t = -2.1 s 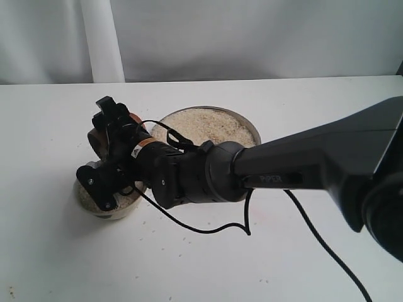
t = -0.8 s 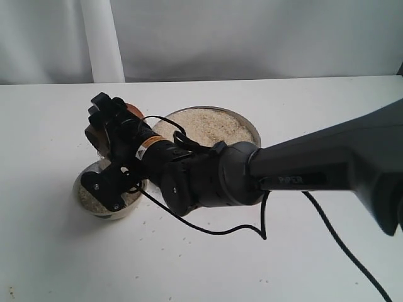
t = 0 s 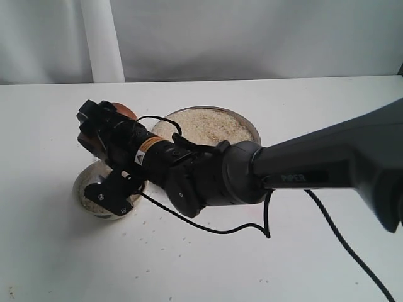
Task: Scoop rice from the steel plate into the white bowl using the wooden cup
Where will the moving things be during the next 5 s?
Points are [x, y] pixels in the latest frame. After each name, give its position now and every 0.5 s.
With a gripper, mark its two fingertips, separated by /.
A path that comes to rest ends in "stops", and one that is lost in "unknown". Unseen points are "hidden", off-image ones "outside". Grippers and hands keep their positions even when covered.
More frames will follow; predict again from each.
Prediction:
wooden cup: [111, 129] [113, 137] [111, 135] [110, 140] [108, 141] [104, 133] [107, 136] [128, 135] [165, 119] [210, 97] [243, 80]
robot's right gripper: [113, 140]/[82, 115] [115, 146]/[83, 124] [114, 144]/[81, 121] [112, 142]/[78, 120] [112, 151]/[77, 132] [106, 135]/[69, 114] [112, 147]/[76, 128] [136, 133]/[113, 102] [135, 134]/[134, 91] [195, 95]/[207, 53] [225, 90]/[244, 54]

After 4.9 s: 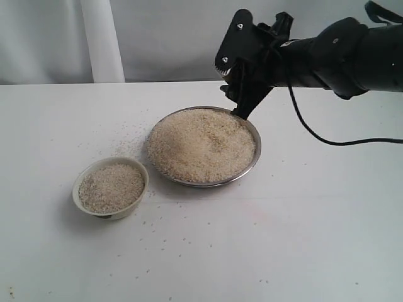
wooden cup: [246, 79] [241, 87] [249, 105] [246, 125] [252, 96] [233, 116] [236, 93] [229, 103] [222, 123] [214, 128] [207, 129]
robot's right gripper: [224, 89]/[242, 51] [213, 105]/[236, 74] [235, 122]/[254, 89] [232, 145]/[244, 110] [237, 110]/[255, 74] [213, 131]/[221, 93] [231, 104]/[227, 66] [232, 116]/[219, 84] [229, 136]/[214, 107] [216, 143]/[203, 112] [205, 148]/[193, 116]

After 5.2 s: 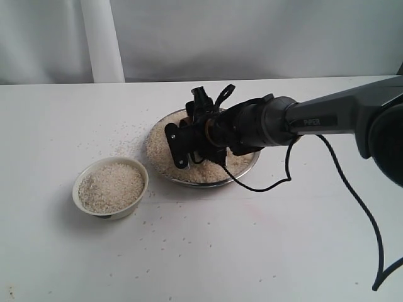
wooden cup: [205, 129] [203, 130] [203, 133] [193, 116] [168, 96] [139, 113] [133, 130] [135, 132] [123, 125] hidden hidden
robot's right gripper: [200, 150]/[190, 118] [192, 153]/[187, 120] [185, 154]/[189, 120] [177, 137]/[187, 104] [153, 117]/[159, 77] [132, 128]/[123, 86] [141, 155]/[117, 124] [144, 147]/[109, 124] [138, 119]/[99, 96] [138, 129]/[106, 96] [208, 127]/[210, 85]

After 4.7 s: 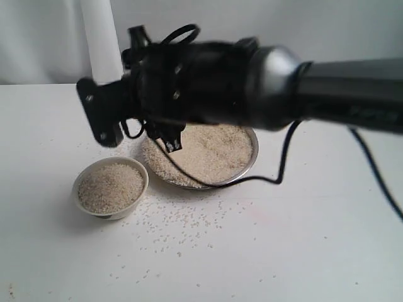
wooden cup: hidden hidden [245, 113] [239, 118] [225, 127] [211, 126] [204, 127] [198, 129] [192, 130] [189, 131] [184, 131]
steel plate of rice: [201, 148] [201, 148] [201, 148] [201, 148] [201, 148] [201, 148] [201, 148] [200, 148] [198, 148] [196, 148] [193, 148]
robot's right gripper: [158, 115]/[144, 70] [224, 131]/[228, 95] [237, 129]/[241, 100] [235, 140]/[236, 110] [230, 149]/[228, 119] [208, 147]/[206, 117] [202, 150]/[200, 120] [196, 153]/[195, 123] [186, 154]/[188, 124] [178, 155]/[185, 128] [169, 154]/[178, 128]

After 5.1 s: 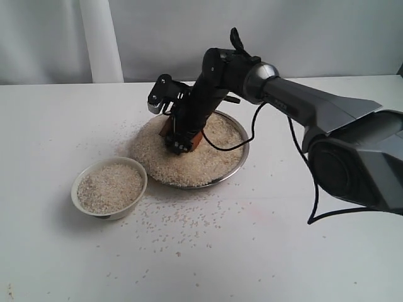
wooden cup: [183, 131] [174, 120] [167, 99] [144, 132] [135, 144] [133, 144] hidden hidden hidden [111, 142] [111, 134]
robot's right gripper: [169, 153]/[179, 128] [160, 139]/[171, 114] [151, 118]/[162, 92] [114, 165]/[114, 127] [141, 168]/[136, 130] [138, 164]/[126, 126] [138, 161]/[122, 123] [156, 170]/[134, 136] [143, 163]/[119, 128] [128, 161]/[100, 128] [124, 152]/[95, 120]

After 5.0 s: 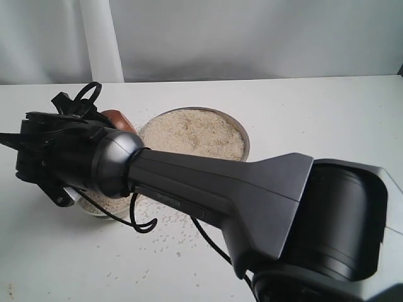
wooden cup: [111, 134] [122, 128] [110, 123] [141, 79] [172, 35] [211, 8] [281, 47] [290, 99] [303, 126] [295, 133] [290, 145]
robot's right gripper: [124, 152]/[95, 120] [138, 145]/[108, 116] [129, 137]/[93, 112] [134, 139]/[99, 115] [104, 105]/[100, 54] outside [254, 60]/[286, 32] [259, 125]/[289, 99] [275, 140]/[302, 122] [266, 136]/[289, 120] [265, 157]/[286, 142]

